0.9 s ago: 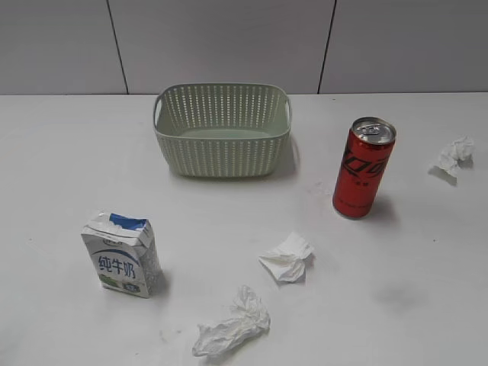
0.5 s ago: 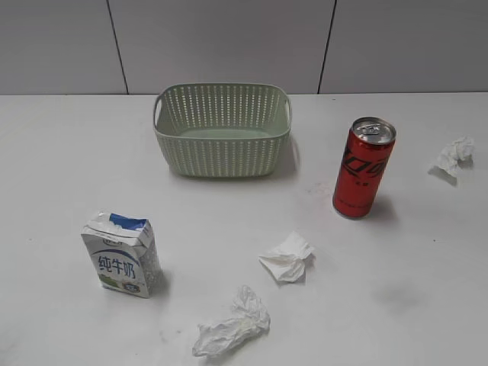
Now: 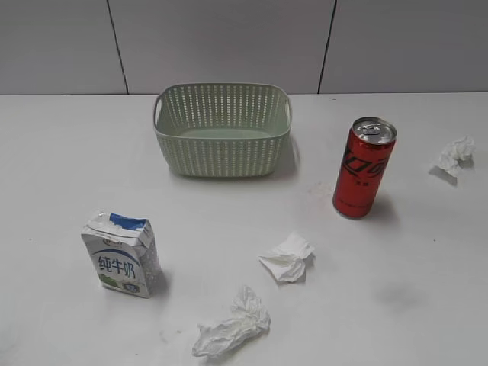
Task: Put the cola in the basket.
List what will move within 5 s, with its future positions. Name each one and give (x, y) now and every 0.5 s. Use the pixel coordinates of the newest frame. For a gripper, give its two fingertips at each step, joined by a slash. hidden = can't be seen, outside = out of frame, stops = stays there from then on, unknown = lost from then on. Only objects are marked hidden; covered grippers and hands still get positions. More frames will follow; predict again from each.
red cola can: (364, 168) (364, 168) (364, 168) (364, 168) (364, 168) (362, 168) (360, 169) (352, 122) (342, 60) (321, 47) (287, 77)
robot's right gripper: outside outside outside (439, 112)/(485, 105) (358, 114)/(404, 109) (339, 153)/(383, 152) (341, 152)/(380, 154) (342, 134)/(377, 132) (336, 26)/(372, 22) (272, 33)/(304, 23) (231, 94)/(258, 81)

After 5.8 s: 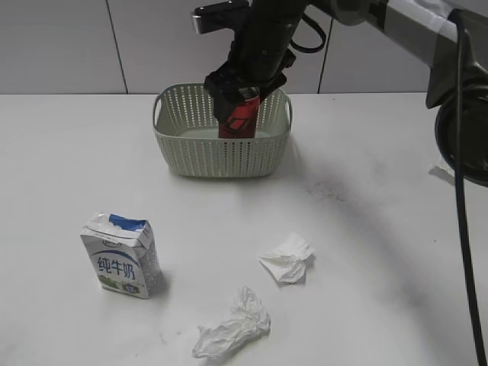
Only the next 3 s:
robot's right gripper: (223, 118)/(250, 106) (219, 73)/(253, 59) outside (475, 56)/outside outside outside outside

